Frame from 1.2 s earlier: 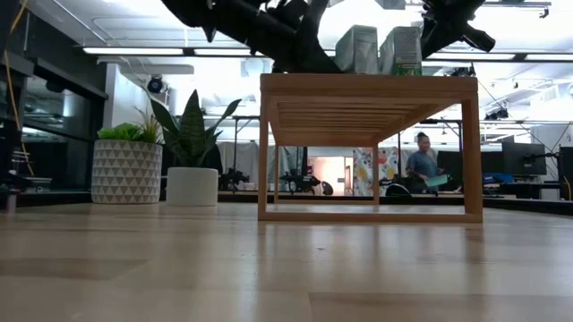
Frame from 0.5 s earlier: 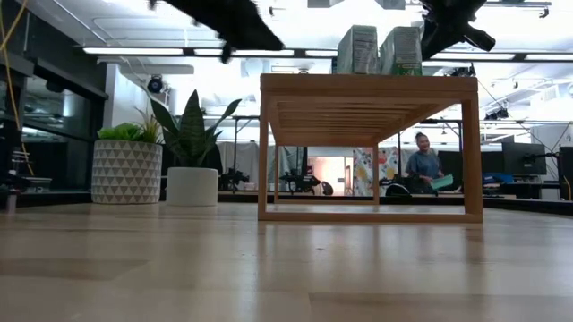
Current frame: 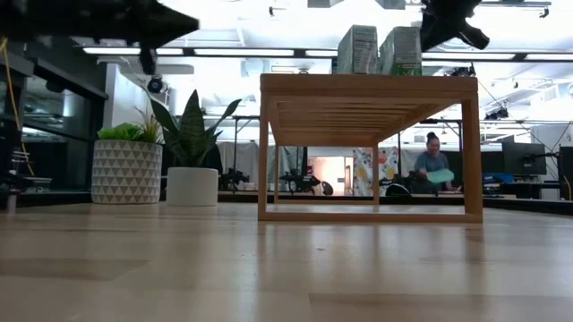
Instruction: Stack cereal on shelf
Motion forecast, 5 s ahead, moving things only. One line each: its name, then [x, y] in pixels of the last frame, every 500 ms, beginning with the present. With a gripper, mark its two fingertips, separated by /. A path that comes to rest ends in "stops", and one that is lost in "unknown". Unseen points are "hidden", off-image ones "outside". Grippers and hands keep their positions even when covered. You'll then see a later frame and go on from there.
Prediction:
robot's left gripper: [202, 23]/[202, 23] [161, 39]/[161, 39] [157, 41]/[157, 41] [157, 42]/[157, 42] [160, 51]/[159, 51] [160, 58]/[160, 58] stops
robot's right gripper: [412, 58]/[412, 58] [429, 21]/[429, 21] outside outside outside [468, 34]/[468, 34] [463, 80]/[463, 80] stops

